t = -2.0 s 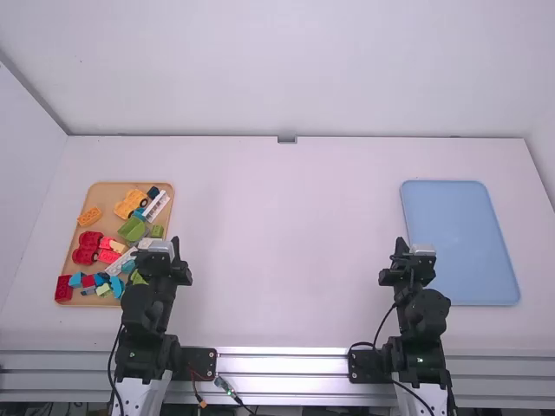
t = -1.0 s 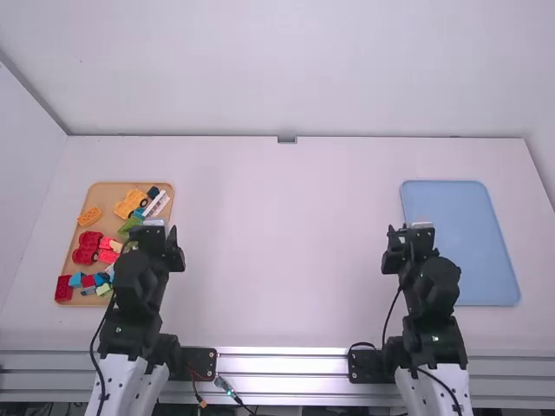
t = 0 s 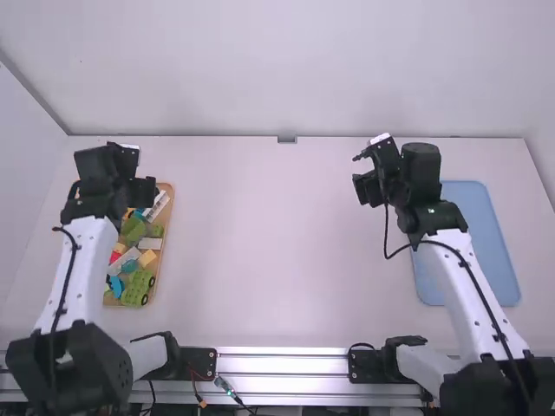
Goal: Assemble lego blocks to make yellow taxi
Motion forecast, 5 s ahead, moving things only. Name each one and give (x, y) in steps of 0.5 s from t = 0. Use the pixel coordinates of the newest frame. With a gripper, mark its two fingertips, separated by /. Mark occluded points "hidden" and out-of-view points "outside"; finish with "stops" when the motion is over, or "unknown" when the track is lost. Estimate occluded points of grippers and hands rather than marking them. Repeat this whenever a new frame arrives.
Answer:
yellow wheeled car base: (131, 204) (131, 204) (131, 204) (131, 204) (132, 204) (131, 203) (155, 198) (220, 189) (283, 233) (297, 247) (295, 250)
robot's left gripper: (116, 181)/(151, 185) (90, 179)/(124, 191) (106, 199)/(130, 214) (107, 200)/(129, 214) (116, 200)/(135, 216) (121, 203)/(133, 214) (119, 197)/(134, 205) (188, 168)/(197, 185) (279, 227)/(279, 247) (288, 233)/(289, 253) (286, 234)/(286, 266)
robot's right gripper: (354, 177)/(385, 162) (339, 167)/(371, 146) (329, 167)/(360, 144) (328, 166)/(359, 142) (321, 168)/(352, 143) (320, 169)/(350, 144) (324, 171)/(354, 146) (328, 170)/(359, 147) (354, 164)/(390, 149) (352, 166)/(387, 152) (349, 166)/(385, 151)

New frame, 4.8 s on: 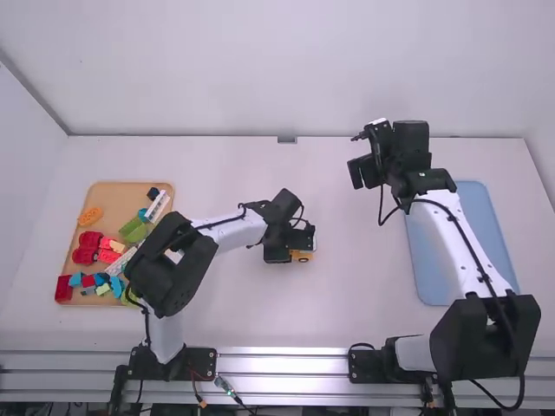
small red brick: (107, 243) (107, 243) (107, 243) hidden hidden hidden hidden hidden hidden (109, 233) (109, 232)
robot's left gripper: (286, 240)/(286, 259) (281, 234)/(281, 266) (222, 182)/(242, 206) (125, 185)/(159, 192) (90, 201)/(129, 195) (87, 256)/(114, 230) (106, 253)/(121, 238) (116, 253)/(127, 240) (119, 255)/(129, 243) (121, 247)/(125, 241) (110, 198)/(116, 192)
robot's right gripper: (349, 166)/(385, 151) (349, 166)/(385, 151) (349, 162)/(385, 147) (349, 162)/(385, 147) (349, 160)/(385, 145) (350, 161)/(385, 144) (350, 161)/(385, 144) (350, 159)/(385, 142) (350, 158)/(385, 141) (346, 158)/(381, 140) (334, 149)/(368, 130)

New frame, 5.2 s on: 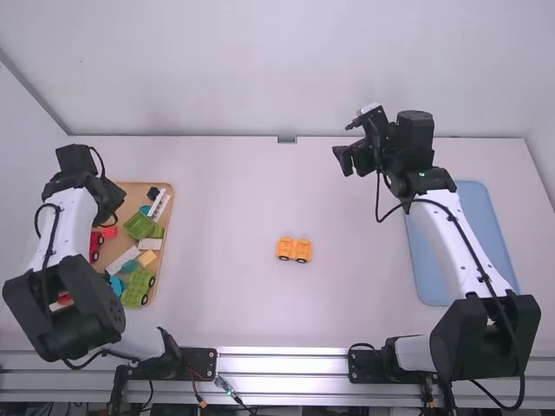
robot's left gripper: (105, 210)/(112, 203) (109, 236)/(115, 228) (97, 253)/(115, 230) (89, 257)/(104, 239) (98, 246)/(110, 232) (106, 240)/(117, 228) (91, 252)/(118, 228) (89, 253)/(113, 241) (83, 244)/(108, 242) (93, 248)/(114, 248) (96, 249)/(115, 249)

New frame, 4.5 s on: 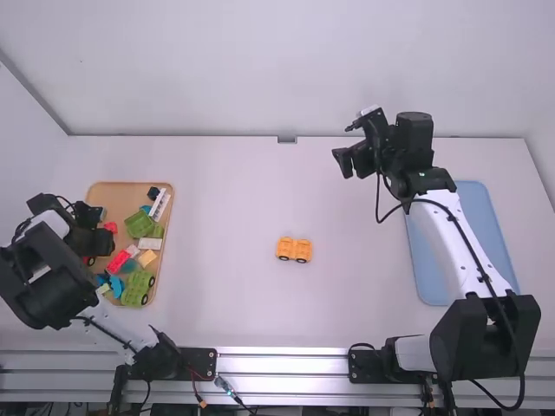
small yellow brick: hidden hidden hidden hidden hidden (120, 192) (174, 186) (264, 175) (267, 175) (270, 175) (271, 175)
robot's left gripper: (93, 248)/(114, 248) (96, 249)/(115, 249) (100, 251)/(116, 251) (102, 252)/(118, 252) (103, 252)/(113, 251) (100, 229)/(110, 226) (183, 169)/(191, 173) (267, 171)/(270, 181) (272, 172)/(274, 182) (277, 174)/(279, 184) (277, 173)/(279, 183)
robot's right gripper: (334, 152)/(366, 134) (334, 152)/(367, 133) (334, 152)/(367, 133) (334, 151)/(367, 132) (333, 151)/(366, 133) (330, 151)/(362, 132) (308, 153)/(336, 129) (295, 180)/(296, 148) (283, 193)/(278, 160) (269, 183)/(269, 162) (270, 180)/(271, 164)

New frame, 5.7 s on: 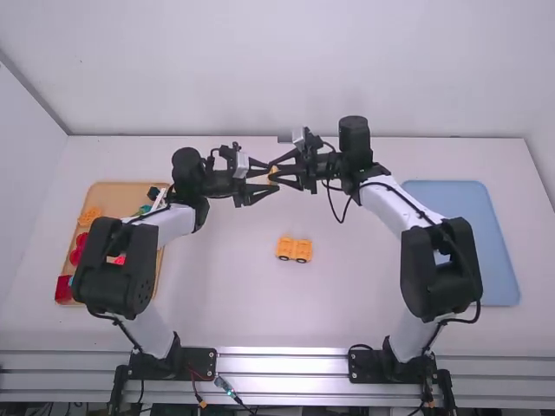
small yellow brick: (272, 175) (296, 198) (321, 221) (340, 242) (339, 248) (333, 248) (331, 252) stops
robot's left gripper: (277, 170)/(279, 186) (276, 165)/(280, 198) (264, 173)/(278, 199) (256, 159)/(275, 184) (255, 160)/(274, 185) (255, 161)/(274, 185) (255, 161)/(274, 186) (255, 161)/(274, 186) (255, 161)/(274, 186) (249, 160)/(270, 183) (248, 160)/(269, 183)
robot's right gripper: (270, 177)/(270, 167) (271, 170)/(273, 162) (304, 182)/(312, 178) (334, 236)/(344, 235) (336, 237)/(344, 243) (337, 240)/(341, 249) (340, 249)/(341, 258) (339, 235)/(341, 266) (335, 196)/(359, 224) (340, 150)/(369, 172) (343, 182)/(377, 169)

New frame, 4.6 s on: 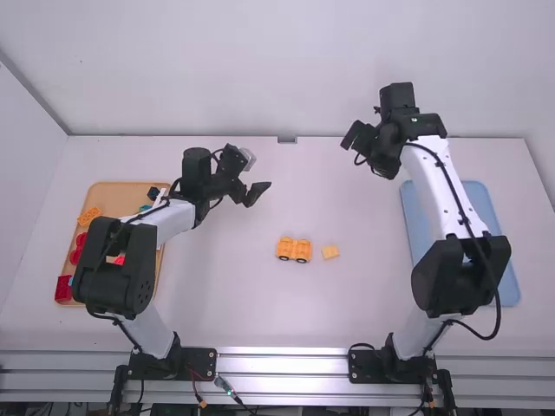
robot's left gripper: (248, 160)/(270, 183) (248, 160)/(269, 183) (258, 174)/(272, 202) (274, 190)/(275, 224) (274, 198)/(275, 234) (274, 201)/(275, 238) stops
robot's right gripper: (345, 146)/(375, 166) (338, 201)/(363, 178) (339, 226)/(329, 190) (340, 239)/(335, 204) (333, 254)/(333, 221) (326, 257)/(326, 224) (330, 260)/(331, 229) (327, 259)/(327, 237) (333, 259)/(334, 237) (327, 257)/(328, 237) (331, 255)/(332, 240)

